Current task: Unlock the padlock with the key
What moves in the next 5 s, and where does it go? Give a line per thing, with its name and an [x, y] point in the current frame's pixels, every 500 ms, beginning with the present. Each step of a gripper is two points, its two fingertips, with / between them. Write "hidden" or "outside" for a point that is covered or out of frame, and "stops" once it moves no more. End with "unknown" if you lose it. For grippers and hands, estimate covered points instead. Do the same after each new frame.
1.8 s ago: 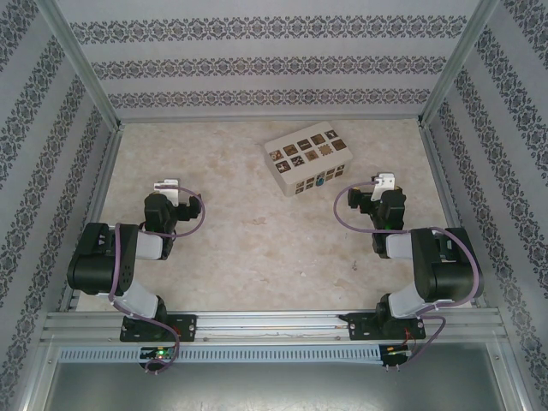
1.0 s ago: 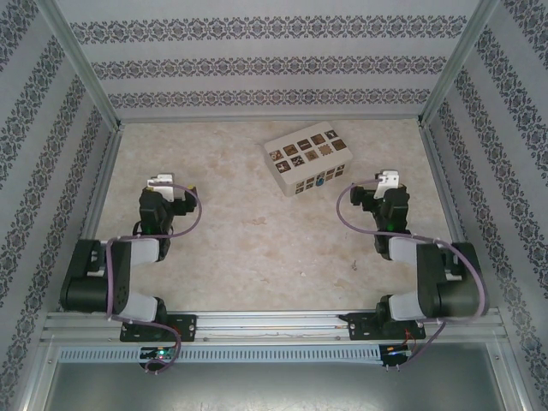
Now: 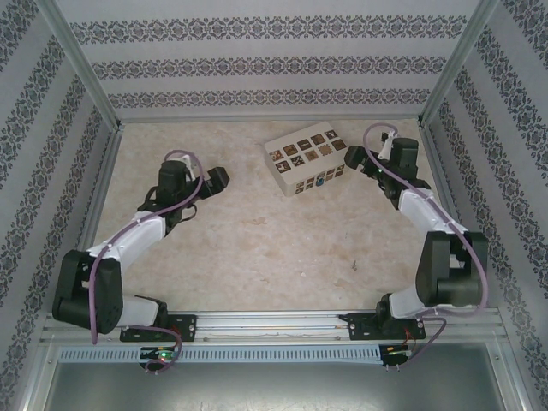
beige patterned box: [308, 158] [308, 158] [308, 158] [297, 164] [283, 170] [272, 175] [270, 178] [267, 180] stops
small blue padlock: [319, 181] [319, 181] [319, 181] [304, 188] [286, 195] [272, 202] [267, 204] [261, 207] stops
robot's left gripper: [202, 184]/[225, 175] [252, 183]/[272, 173] [270, 183]/[289, 172] [274, 182]/[292, 170] [257, 184]/[275, 171] [231, 184]/[249, 170] [226, 182]/[244, 168] [213, 182]/[230, 168] [192, 189]/[215, 179] [190, 196]/[212, 186] [186, 196]/[209, 185]
robot's right gripper: [350, 153]/[374, 163] [343, 140]/[363, 153] [337, 141]/[356, 155] [325, 146]/[343, 157] [310, 163]/[329, 169] [282, 194]/[304, 196] [274, 205]/[297, 207] [286, 204]/[311, 207] [329, 237]/[351, 243] [347, 264]/[362, 267] [352, 265]/[361, 268]

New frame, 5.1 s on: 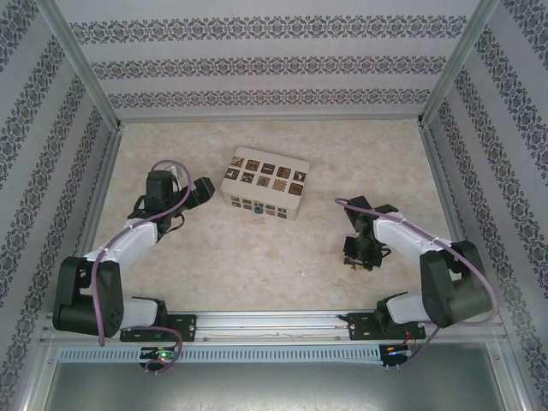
small metal key: [355, 265] [353, 264] [348, 260] hidden [304, 189] [302, 187] [299, 185] [298, 184] [293, 183] [277, 181] [272, 188]
robot's left gripper: [186, 196]/[209, 185] [186, 196]/[209, 185] [183, 194]/[206, 183] [190, 176]/[211, 166] [224, 171]/[240, 163] [266, 177]/[278, 172] [284, 181]/[295, 178] [288, 185]/[295, 183] [292, 183]/[292, 183] [269, 175]/[269, 175] [261, 186]/[261, 186]
robot's right gripper: [351, 265]/[360, 267] [351, 267]/[356, 268] [350, 263]/[350, 263] [333, 228]/[334, 229] [310, 188]/[310, 189] [300, 183]/[300, 184] [299, 183]/[300, 183] [299, 183]/[299, 184] [299, 184]/[299, 184] [317, 171]/[325, 181] [310, 176]/[323, 180]

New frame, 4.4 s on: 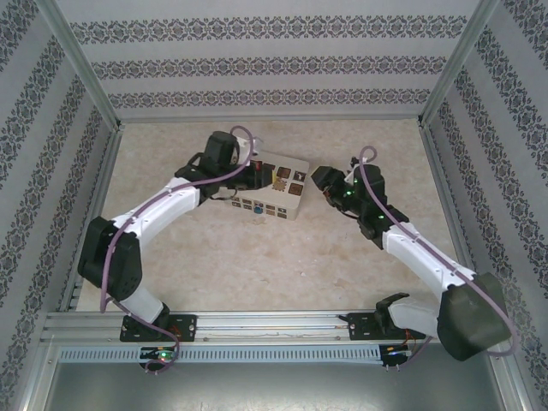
small metal key: [278, 180] [273, 186] [268, 193] [265, 194] [264, 191] [263, 188] [261, 180] [258, 169] [256, 161] stops
robot's left gripper: [275, 178]/[275, 178] [261, 183]/[261, 183] [262, 188]/[262, 188] [262, 192]/[262, 192] [262, 192]/[262, 192] [256, 180]/[262, 189] [231, 153]/[240, 155] [248, 152]/[252, 152] [259, 153]/[260, 153] stops
robot's right gripper: [312, 173]/[318, 182] [313, 173]/[327, 178] [281, 195]/[289, 193] [267, 195]/[272, 193] [264, 198]/[266, 196] [266, 197]/[267, 197] [268, 174]/[268, 174] [260, 169]/[260, 169] [259, 163]/[259, 163] [263, 161]/[268, 162] [259, 164]/[262, 165]

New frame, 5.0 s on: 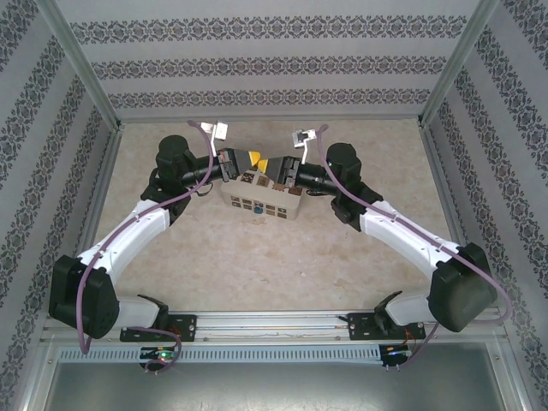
small metal key: [258, 163] [257, 163] [260, 168] [267, 180] [273, 189] stops
robot's left gripper: [259, 156]/[259, 156] [259, 156]/[259, 156] [246, 154]/[253, 156] [228, 193]/[243, 195] [235, 209]/[249, 210] [237, 213]/[251, 213] [241, 211]/[254, 212] [242, 210]/[254, 211] [246, 211]/[258, 213] [249, 211]/[261, 213] [251, 210]/[263, 213]
robot's right gripper: [259, 164]/[263, 165] [258, 165]/[259, 165] [263, 174]/[263, 174] [271, 185]/[271, 185] [276, 194]/[277, 194] [274, 193]/[274, 193] [272, 191]/[273, 191] [270, 195]/[271, 195] stops

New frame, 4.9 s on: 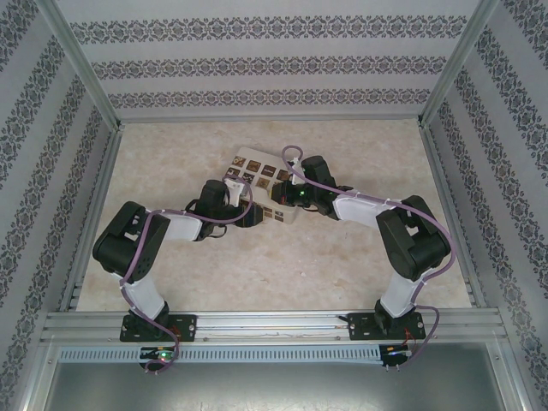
robot's left gripper: [251, 210]/[263, 213] [252, 210]/[264, 213] [254, 210]/[264, 211] [255, 211]/[263, 211] [255, 211]/[262, 211] [257, 211]/[262, 210] [258, 210]/[262, 210] [263, 206]/[267, 205] stops
robot's right gripper: [270, 195]/[270, 195] [270, 195]/[270, 195] [270, 195]/[270, 195] [270, 195]/[270, 195] [270, 195]/[270, 195] [269, 195]/[270, 195] [270, 195]/[271, 195] [282, 215]/[283, 215] [279, 220]/[279, 220] stops

